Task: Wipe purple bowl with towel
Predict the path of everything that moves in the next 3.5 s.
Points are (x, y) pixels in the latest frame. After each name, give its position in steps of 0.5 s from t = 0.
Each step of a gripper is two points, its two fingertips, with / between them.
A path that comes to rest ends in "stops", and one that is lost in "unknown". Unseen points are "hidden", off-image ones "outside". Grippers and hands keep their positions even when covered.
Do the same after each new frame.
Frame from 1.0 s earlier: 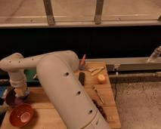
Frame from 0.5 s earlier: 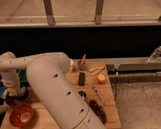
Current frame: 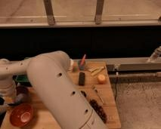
blue-gray towel: (17, 100) (23, 96) (19, 94) (20, 94) (20, 95) (20, 95) (19, 97) (18, 99)
robot's right gripper: (10, 104)/(11, 103) (18, 101)/(19, 100) (15, 96)/(16, 95) (7, 100)/(8, 99) (8, 107)/(8, 105) (17, 97)/(17, 96) (11, 97)/(12, 96) (8, 106)/(8, 104)

